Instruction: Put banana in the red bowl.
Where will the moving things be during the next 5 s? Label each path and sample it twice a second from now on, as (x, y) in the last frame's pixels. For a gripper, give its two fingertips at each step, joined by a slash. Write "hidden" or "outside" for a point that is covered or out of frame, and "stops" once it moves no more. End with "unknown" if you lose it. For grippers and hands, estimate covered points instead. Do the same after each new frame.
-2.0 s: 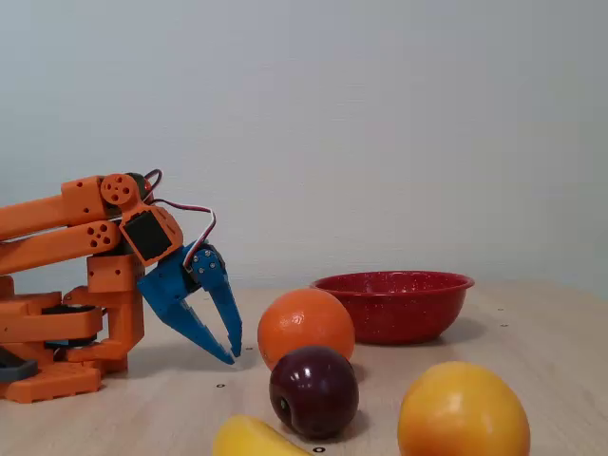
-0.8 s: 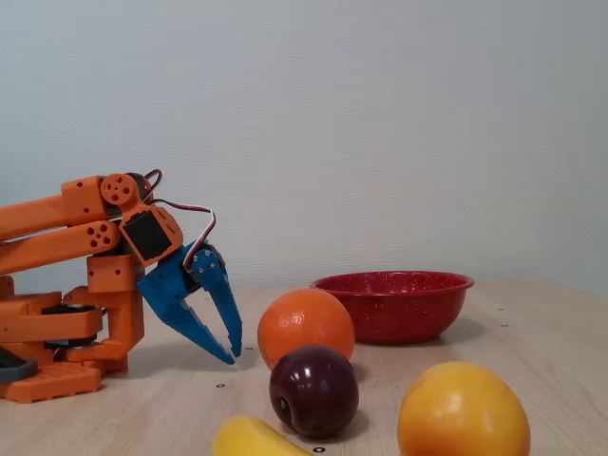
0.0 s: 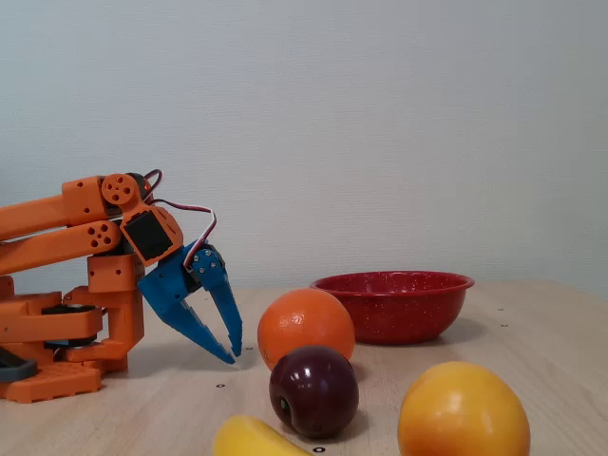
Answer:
gripper: (222, 379)/(222, 379) (226, 373)/(226, 373) (227, 335)/(227, 335) (226, 277)/(226, 277) (256, 254)/(257, 254) (305, 243)/(305, 243) (217, 300)/(272, 290) (176, 364)/(300, 343) outside/(299, 431) outside outside

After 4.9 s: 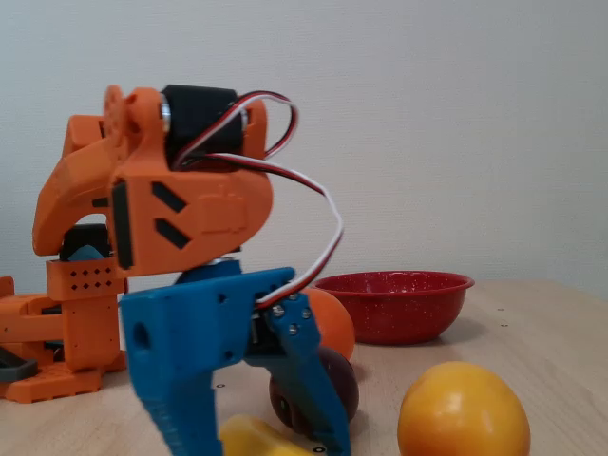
yellow banana: (260, 445) (265, 447) (269, 450) (271, 450) (278, 445) (301, 393) (309, 278) (316, 206) (364, 202) (388, 204) (400, 218)
gripper: outside outside outside outside outside (214, 441)/(279, 421) (207, 310)/(266, 300) (223, 261)/(272, 252) (310, 247)/(341, 238) (369, 234)/(384, 224) (383, 245)/(392, 235)

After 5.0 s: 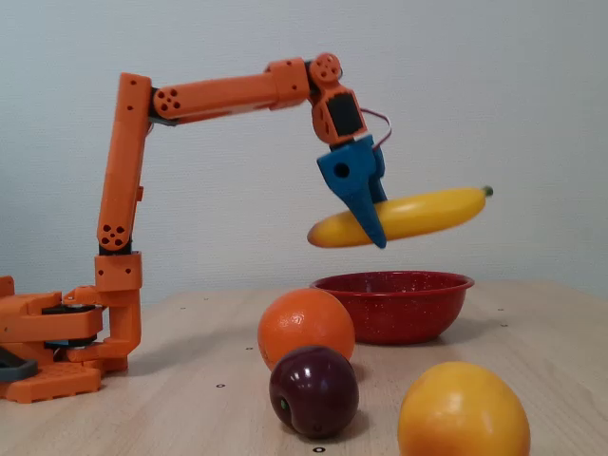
yellow banana: (400, 218) (390, 238) (374, 265) (372, 271) (375, 279) stops
gripper: (383, 245)/(392, 235) (373, 265)/(382, 255) (356, 286)/(365, 278) (357, 292)/(363, 284) (358, 294)/(363, 284) (381, 288)/(383, 277) (391, 280)/(391, 275) (395, 245)/(395, 245) (390, 203)/(390, 203) (343, 202)/(343, 202) (285, 265)/(285, 265)

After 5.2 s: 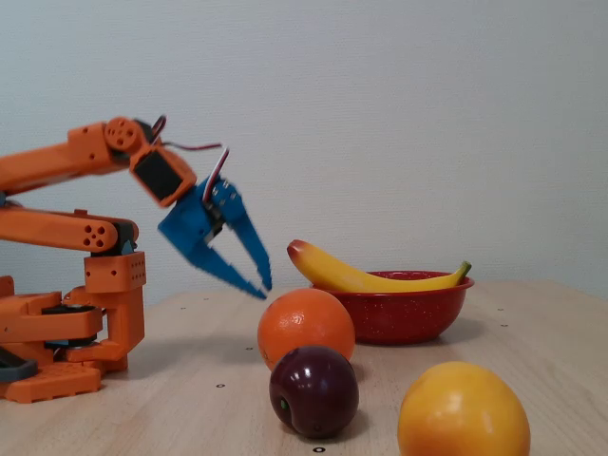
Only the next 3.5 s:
gripper: (269, 294)/(269, 294) (247, 347)/(247, 347) (234, 371)/(234, 371) (227, 373)/(227, 373) stops

